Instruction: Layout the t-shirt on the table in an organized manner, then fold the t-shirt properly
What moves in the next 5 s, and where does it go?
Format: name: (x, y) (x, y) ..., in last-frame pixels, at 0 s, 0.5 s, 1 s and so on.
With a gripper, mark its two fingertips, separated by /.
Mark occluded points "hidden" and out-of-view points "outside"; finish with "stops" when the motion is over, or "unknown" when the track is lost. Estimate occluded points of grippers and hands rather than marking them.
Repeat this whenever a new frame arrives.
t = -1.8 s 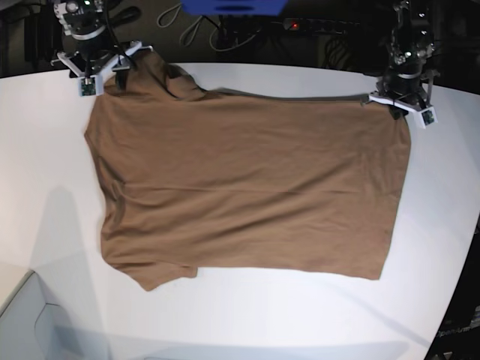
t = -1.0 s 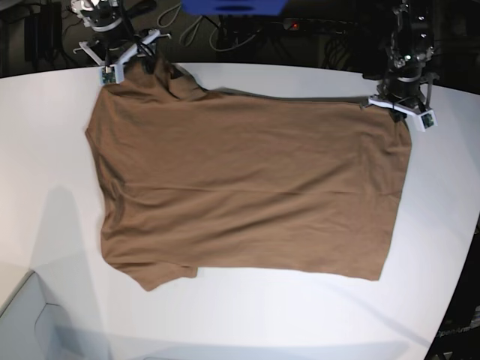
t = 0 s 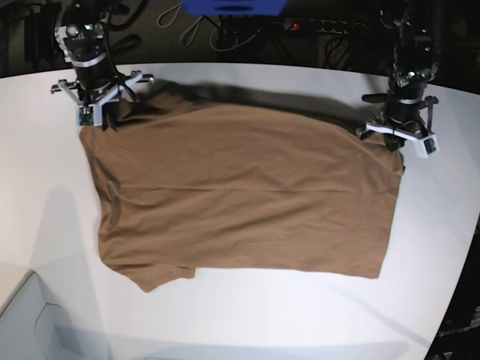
brown t-shirt: (241, 191) (240, 203) (240, 210) stops
robot's left gripper: (391, 147)/(389, 147) (393, 173)/(391, 174) (389, 189)/(387, 190) (394, 195)/(384, 201) (420, 187)/(398, 204) (401, 151)/(379, 166) (391, 162)/(377, 171) (384, 174)/(382, 175) (391, 210)/(384, 215) (421, 190)/(404, 207) (407, 178)/(398, 187)
robot's right gripper: (114, 119)/(112, 119) (106, 165)/(104, 165) (114, 177)/(113, 177) (111, 183)/(110, 183) (115, 195)/(91, 195) (118, 188)/(95, 188) (120, 188)/(96, 189) (120, 188)/(96, 189) (120, 188)/(96, 189) (114, 186)/(90, 187) (115, 163)/(90, 164)

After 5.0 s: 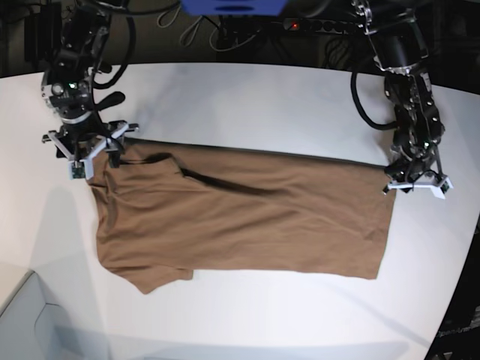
brown t-shirt: (237, 211) (235, 211) (231, 205) (227, 198) (223, 191) (227, 187) (230, 183) (234, 179) (240, 162) (243, 157) (244, 156)
robot's left gripper: (407, 178)/(398, 187) (403, 181)/(401, 183) (403, 171)/(403, 171) (409, 131)/(409, 131) (407, 154)/(387, 175) (400, 165)/(385, 183) (390, 169)/(390, 169) (400, 143)/(399, 143) (422, 127)/(422, 127) (419, 119)/(419, 119) (423, 117)/(423, 118)
robot's right gripper: (115, 163)/(90, 164) (95, 149)/(73, 148) (91, 143)/(82, 142) (93, 109)/(89, 109) (96, 109)/(92, 110) (95, 109)/(92, 110) (95, 109)/(92, 110) (95, 108)/(92, 108) (95, 98)/(91, 98) (99, 92)/(95, 92) (93, 97)/(89, 97)

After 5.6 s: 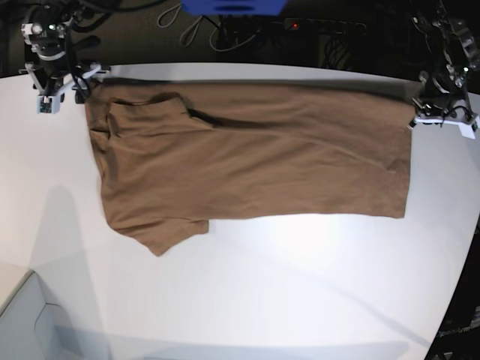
robot's left gripper: (423, 121)/(423, 121) (422, 122)/(420, 124) (434, 150)/(416, 167) (439, 194)/(419, 217) (435, 191)/(408, 218) (417, 203)/(385, 223) (411, 207)/(397, 216) (403, 212)/(401, 213) (403, 221)/(401, 222) (406, 220)/(404, 221) (409, 214)/(408, 215)
robot's right gripper: (83, 97)/(65, 96) (82, 117)/(58, 115) (92, 179)/(66, 179) (137, 235)/(111, 239) (151, 233)/(128, 236) (154, 232)/(137, 232) (154, 232)/(137, 232) (154, 232)/(138, 232) (145, 231)/(144, 231) (136, 227)/(135, 227) (118, 203)/(116, 204)

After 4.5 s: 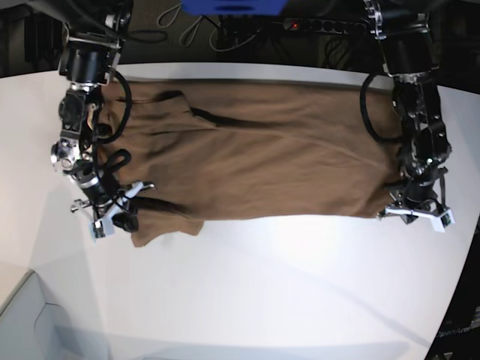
brown t-shirt: (247, 152) (247, 146) (244, 132) (241, 125) (241, 121) (243, 119) (243, 119) (243, 119) (243, 119) (245, 122) (210, 115)
robot's left gripper: (406, 220)/(404, 221) (409, 214)/(408, 215) (426, 183)/(425, 184) (422, 158)/(421, 159) (416, 150)/(415, 151) (418, 148)/(417, 149) (431, 146)/(412, 163) (421, 123)/(402, 139) (403, 137)/(400, 139) (399, 166)/(395, 167) (261, 125)/(257, 124)
robot's right gripper: (136, 227)/(135, 227) (118, 203)/(116, 204) (102, 178)/(101, 178) (108, 146)/(107, 147) (113, 132)/(111, 132) (121, 115)/(120, 116) (121, 119)/(120, 119) (132, 120)/(130, 120) (132, 123)/(131, 123) (132, 128)/(131, 129) (132, 129)/(131, 129)

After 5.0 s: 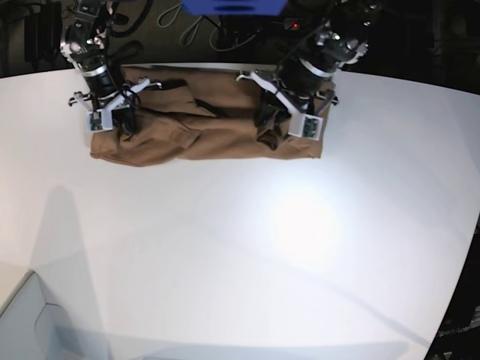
brown t-shirt: (210, 115) (204, 115) (204, 115) (204, 115) (203, 118) (204, 121) (210, 128) (216, 135) (227, 141) (246, 143) (260, 146)
robot's left gripper: (261, 125)/(257, 124) (227, 136)/(223, 135) (237, 141)/(205, 129) (278, 130)/(249, 121) (283, 137)/(255, 131) (289, 140)/(261, 134) (291, 139)/(262, 133) (312, 149)/(283, 148) (314, 154)/(286, 153) stops
robot's right gripper: (132, 129)/(131, 129) (132, 128)/(130, 129) (132, 130)/(131, 130) (131, 137)/(129, 138) (133, 135)/(108, 139) (125, 121)/(98, 123) (141, 121)/(118, 123) (146, 141)/(142, 141) (149, 154)/(144, 155) (236, 152)/(232, 155) (279, 157)/(275, 160)

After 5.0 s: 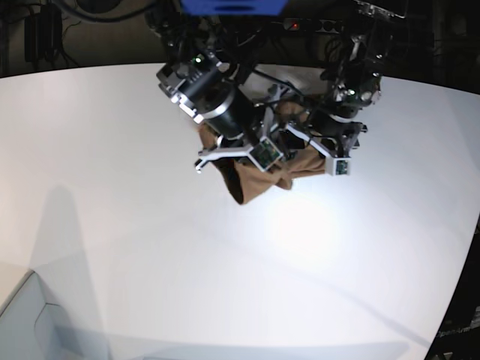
brown t-shirt: (260, 146) (270, 141) (271, 141) (281, 139) (292, 138) (305, 137) (311, 136) (317, 137) (320, 138) stops
robot's left gripper: (316, 156)/(287, 156) (343, 169)/(311, 169) (348, 136)/(347, 137) (374, 125)/(374, 125) (363, 147)/(363, 147) (360, 149)/(360, 149) (361, 152)/(360, 152) (372, 153)/(372, 153) (374, 161)/(374, 161) (401, 158)/(401, 158) (430, 149)/(430, 149)
robot's right gripper: (279, 157)/(275, 160) (269, 161)/(265, 164) (272, 164)/(268, 167) (285, 160)/(281, 163) (305, 153)/(301, 156) (326, 139)/(323, 143) (350, 128)/(348, 132) (362, 123)/(354, 137) (369, 126)/(356, 148) (364, 134)/(351, 154) (365, 117)/(351, 138)

